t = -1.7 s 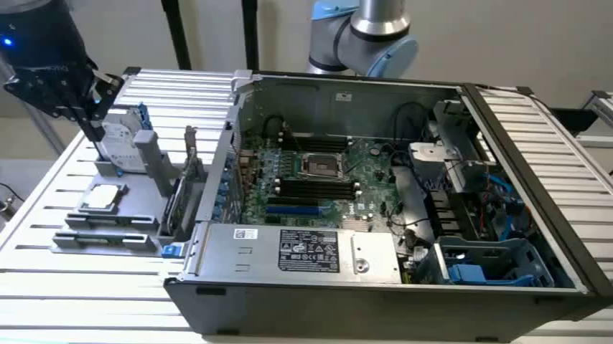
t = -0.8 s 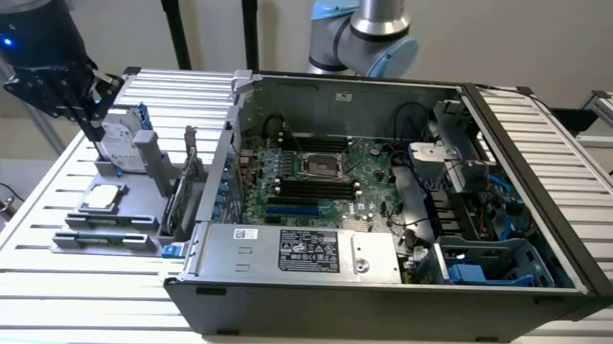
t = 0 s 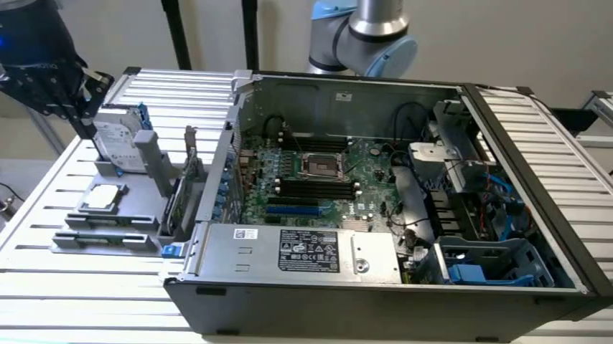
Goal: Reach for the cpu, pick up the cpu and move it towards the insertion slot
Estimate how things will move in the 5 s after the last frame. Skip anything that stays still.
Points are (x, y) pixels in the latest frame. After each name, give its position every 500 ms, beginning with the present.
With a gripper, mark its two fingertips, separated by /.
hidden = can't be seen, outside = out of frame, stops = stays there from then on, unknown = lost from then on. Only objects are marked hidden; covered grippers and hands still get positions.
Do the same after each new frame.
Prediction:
gripper: (89, 136)/(88, 136) (77, 134)/(76, 134) (66, 132)/(66, 132) (63, 131)/(63, 131) (63, 131)/(63, 131) (69, 131)/(58, 131) (75, 131)/(51, 130) (81, 131)/(45, 130) (86, 135)/(48, 135) (90, 142)/(53, 141) (93, 149)/(56, 148)

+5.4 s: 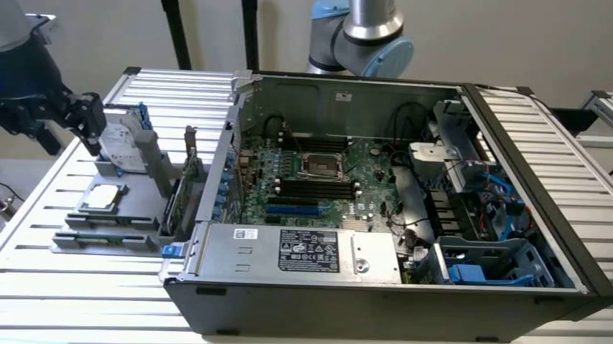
gripper: (95, 153)/(58, 153) (98, 158)/(61, 157) (100, 162)/(64, 161) (102, 166)/(67, 166) (105, 170)/(70, 169) (107, 174)/(72, 173) (108, 178)/(74, 177) (109, 181)/(76, 180) (111, 185)/(78, 184) (113, 188)/(80, 187) (115, 192)/(83, 191)

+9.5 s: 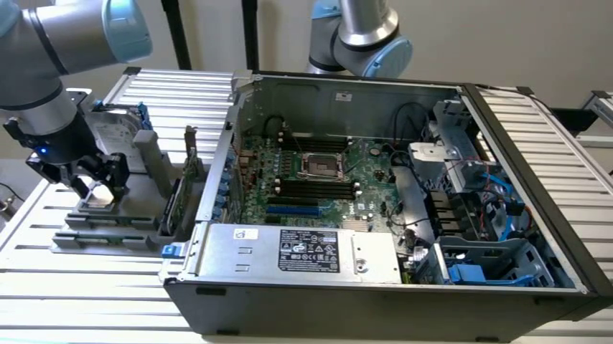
silver square CPU: (101, 197) (101, 197) (101, 197) (101, 197) (98, 193) (95, 188) (90, 180) (86, 171) (82, 161) (80, 152) (85, 141)
gripper: (118, 197)/(87, 196) (118, 197)/(87, 196) (117, 197)/(89, 196) (115, 197)/(90, 196) (114, 195)/(89, 195) (110, 190)/(84, 189) (106, 181)/(79, 180) (103, 173)/(75, 171) (100, 163)/(71, 162) (99, 153)/(69, 152) (105, 143)/(74, 141)

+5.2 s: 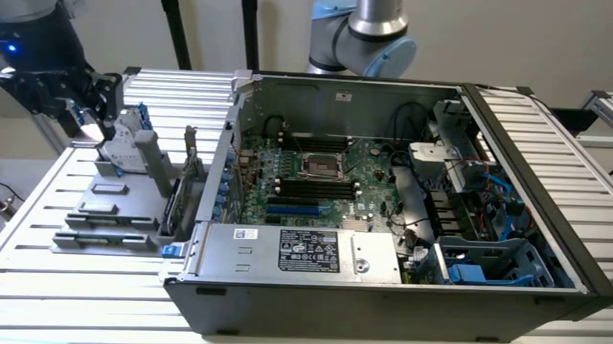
silver square CPU: (88, 137) (100, 128) (113, 122) (127, 118) (145, 117) (162, 116) (179, 115) (196, 114) (213, 113) (229, 113) (244, 111)
gripper: (108, 138)/(77, 137) (119, 129)/(87, 127) (132, 123)/(100, 121) (147, 120)/(115, 118) (163, 118)/(131, 116) (180, 117)/(147, 115) (196, 115)/(163, 113) (212, 114)/(180, 112) (229, 114)/(196, 112) (245, 114)/(212, 112) (261, 114)/(229, 112)

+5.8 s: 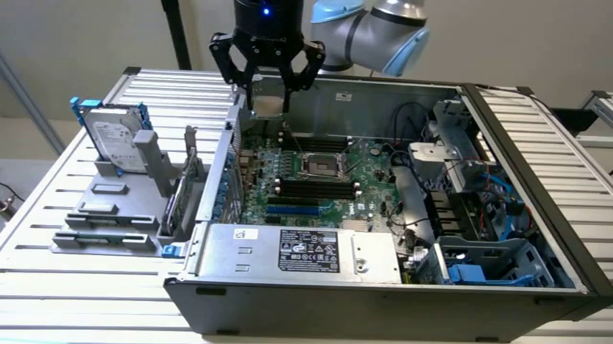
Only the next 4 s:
silver square CPU: (268, 107) (278, 103) (290, 100) (304, 97) (317, 97) (327, 97) (329, 97) stops
gripper: (283, 109)/(251, 107) (292, 105)/(262, 103) (303, 101)/(273, 99) (317, 99)/(288, 97) (331, 99)/(302, 97) (341, 100)/(313, 98) (343, 101)/(315, 99) stops

